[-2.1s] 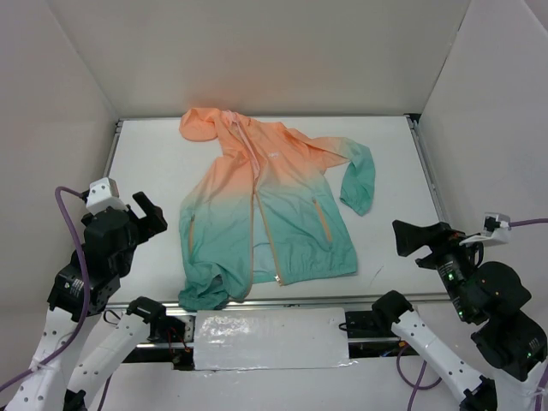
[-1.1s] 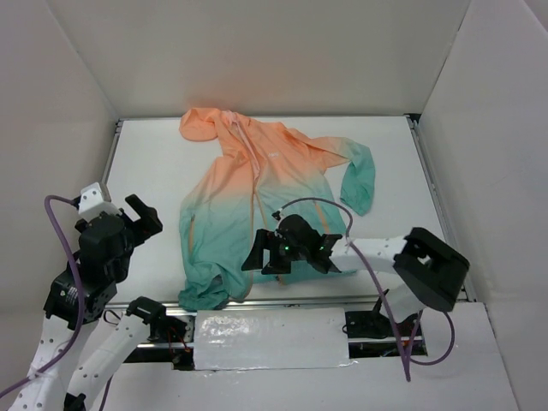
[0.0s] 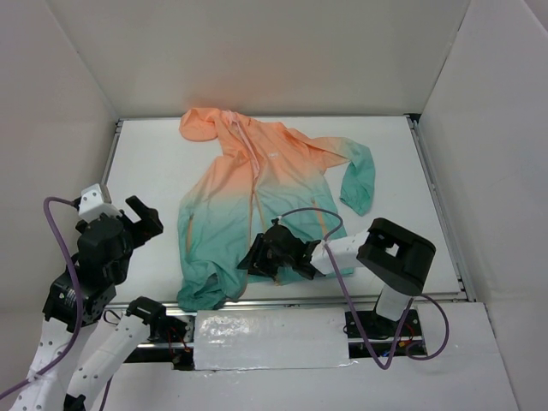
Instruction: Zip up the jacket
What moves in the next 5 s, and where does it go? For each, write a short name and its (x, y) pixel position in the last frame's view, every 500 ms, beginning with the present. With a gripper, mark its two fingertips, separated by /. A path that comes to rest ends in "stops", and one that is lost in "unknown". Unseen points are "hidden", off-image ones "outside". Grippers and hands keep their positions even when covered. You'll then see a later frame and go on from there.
robot's left gripper: (123, 223)/(154, 209) (126, 222)/(157, 210) (170, 221)/(195, 219) (206, 246)/(223, 247) (224, 259)/(240, 260) (211, 251)/(231, 251) (210, 254)/(230, 254) (211, 255)/(231, 255) (210, 254)/(230, 255) (216, 255)/(232, 257) (233, 270)/(247, 275)
robot's right gripper: (239, 267)/(248, 271) (247, 266)/(247, 266) (244, 258)/(244, 258) (239, 237)/(239, 237) (243, 235)/(243, 235) (250, 253)/(261, 252) (252, 266)/(259, 264) (251, 262)/(252, 262) (250, 269)/(253, 267) (249, 261)/(249, 261) (244, 264)/(244, 264)

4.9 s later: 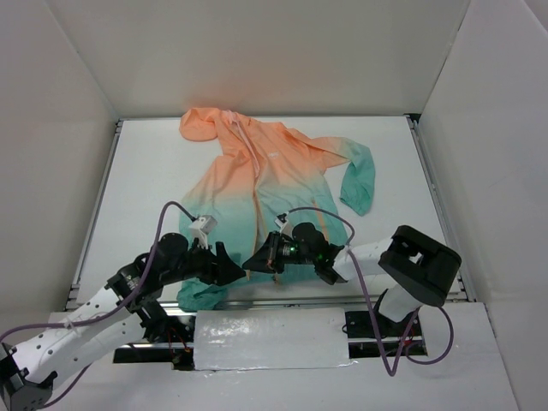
robot's left gripper: (231, 267)/(245, 272) (232, 271)/(246, 276) (233, 270)/(245, 274) (229, 267)/(243, 272) (231, 268)/(241, 271) (237, 268)/(240, 269) (237, 268)/(238, 268) (238, 268)/(238, 268) (239, 271)/(239, 271) (241, 274)/(241, 274) (243, 269)/(244, 269)

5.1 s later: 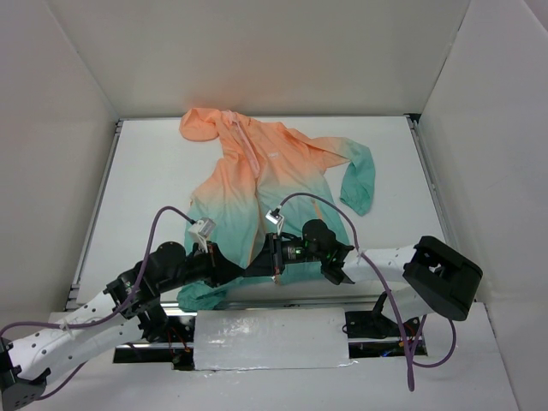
robot's left gripper: (244, 269)/(244, 270) (243, 270)/(244, 270) (244, 271)/(244, 271) (245, 271)/(246, 271) (247, 272)/(247, 272) (248, 273)/(248, 273) (245, 273)/(248, 275) (246, 278)/(250, 282) (245, 283)/(250, 287) (238, 283)/(246, 284) (243, 283)/(249, 282)
robot's right gripper: (243, 274)/(243, 274) (244, 274)/(244, 274) (246, 274)/(246, 274) (246, 273)/(247, 272) (252, 271)/(252, 267) (250, 271)/(250, 270) (246, 270)/(246, 270) (250, 278)/(250, 278) (251, 279)/(251, 279) (250, 275)/(250, 275) (250, 274)/(250, 274)

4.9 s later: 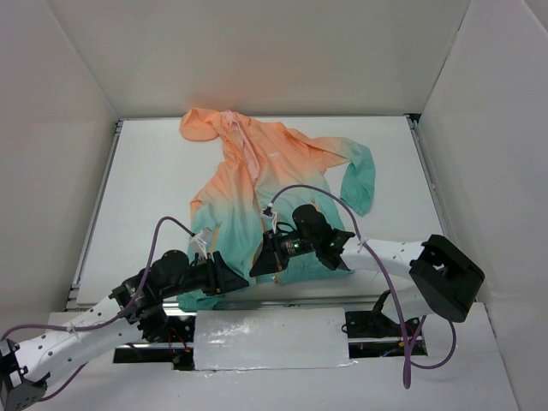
robot's left gripper: (242, 282)/(248, 282) (244, 281)/(250, 280) (249, 278)/(251, 278) (250, 278)/(250, 278) (244, 273)/(244, 273) (235, 263)/(236, 263) (231, 264)/(231, 264) (230, 266)/(231, 265) (231, 267)/(232, 266) (229, 267)/(230, 266) (237, 254)/(238, 254)
robot's right gripper: (250, 274)/(250, 274) (249, 274)/(249, 274) (249, 273)/(249, 273) (247, 272)/(250, 270) (271, 258)/(280, 255) (284, 275)/(298, 270) (278, 273)/(289, 269) (280, 278)/(290, 274) (281, 279)/(285, 277) (282, 279)/(282, 279) (274, 265)/(274, 265)

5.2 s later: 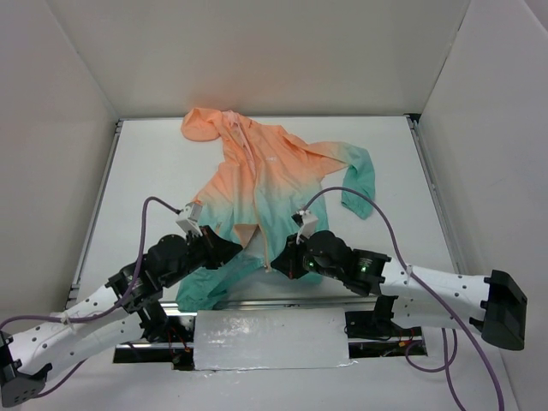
robot's left gripper: (239, 245)/(240, 245) (233, 246)/(234, 246) (231, 249)/(232, 249) (245, 254)/(246, 254) (261, 241)/(262, 241) (263, 240)/(264, 240) (253, 236)/(254, 236) (253, 237)/(253, 237) (256, 238)/(256, 239) (259, 242)/(259, 243) (260, 246)/(260, 246)
robot's right gripper: (273, 263)/(273, 263) (277, 269)/(277, 269) (276, 284)/(276, 284) (270, 272)/(270, 272) (272, 271)/(272, 271) (272, 256)/(272, 256) (275, 252)/(275, 252) (274, 248)/(274, 248) (280, 252)/(280, 252) (276, 251)/(276, 251) (275, 251)/(275, 251)

